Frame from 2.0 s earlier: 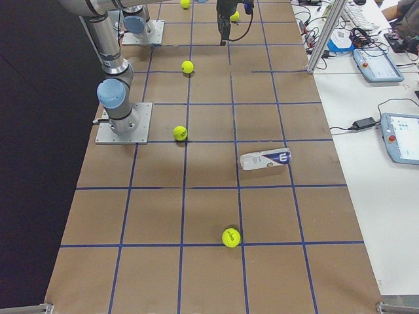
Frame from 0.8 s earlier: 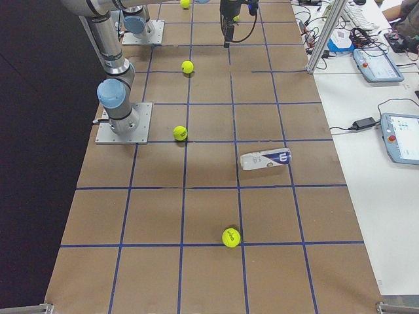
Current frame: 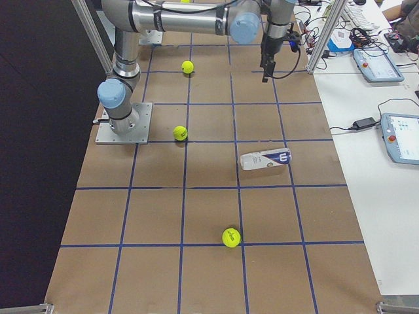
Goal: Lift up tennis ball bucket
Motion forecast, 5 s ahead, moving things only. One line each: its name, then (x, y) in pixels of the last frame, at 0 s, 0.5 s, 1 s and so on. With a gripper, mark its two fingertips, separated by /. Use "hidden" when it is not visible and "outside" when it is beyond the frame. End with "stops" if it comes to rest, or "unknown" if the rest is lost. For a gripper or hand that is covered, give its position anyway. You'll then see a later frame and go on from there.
white and blue tennis ball can: (265, 159) (265, 159) (265, 159) (265, 159) (265, 157) (266, 125) (268, 93) (265, 83) (261, 78) stops
robot's left gripper: outside outside outside outside outside outside outside outside outside outside (244, 10)/(247, 12)
robot's right gripper: (280, 90)/(283, 104) (293, 120)/(298, 133) (289, 141)/(296, 155) (282, 147)/(287, 163) (279, 147)/(283, 160) (285, 125)/(292, 134) (273, 82)/(282, 88) (250, 48)/(259, 49) (243, 39)/(253, 40) (249, 48)/(265, 52) (235, 43)/(251, 54)

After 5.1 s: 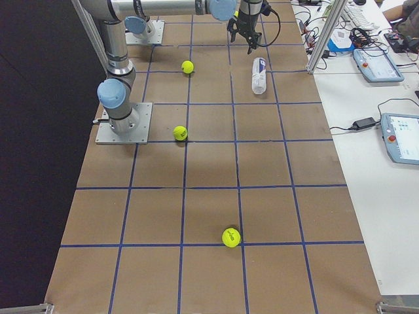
white and blue tennis ball can: (259, 76) (259, 76) (259, 76) (259, 76) (259, 76) (259, 76) (259, 72) (258, 60) (258, 49) (257, 38) (254, 34)
robot's left gripper: (247, 13)/(250, 14) (255, 37)/(258, 36) (258, 53)/(261, 49) (254, 60)/(257, 56) (260, 58)/(263, 53) (260, 61)/(263, 57) (257, 65)/(258, 64) (260, 54)/(260, 53) (260, 38)/(261, 38) (258, 26)/(258, 26) (252, 25)/(252, 26)
robot's right gripper: (233, 42)/(248, 53) (215, 35)/(227, 48) (211, 38)/(220, 51) (210, 33)/(217, 46) (214, 31)/(219, 44) (214, 32)/(220, 45) (214, 33)/(219, 45) (214, 33)/(219, 45) (213, 33)/(218, 45) (219, 32)/(219, 45) (223, 32)/(222, 44)

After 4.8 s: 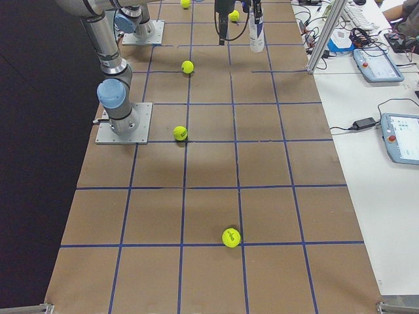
white and blue tennis ball can: (257, 31) (251, 37) (251, 39) (252, 40) stops
robot's left gripper: (256, 24)/(256, 24) (250, 29)/(250, 30) (253, 34)/(253, 35) (253, 36)/(253, 36) (253, 34)/(252, 37) (255, 21)/(253, 29) outside/(246, 6) outside outside stops

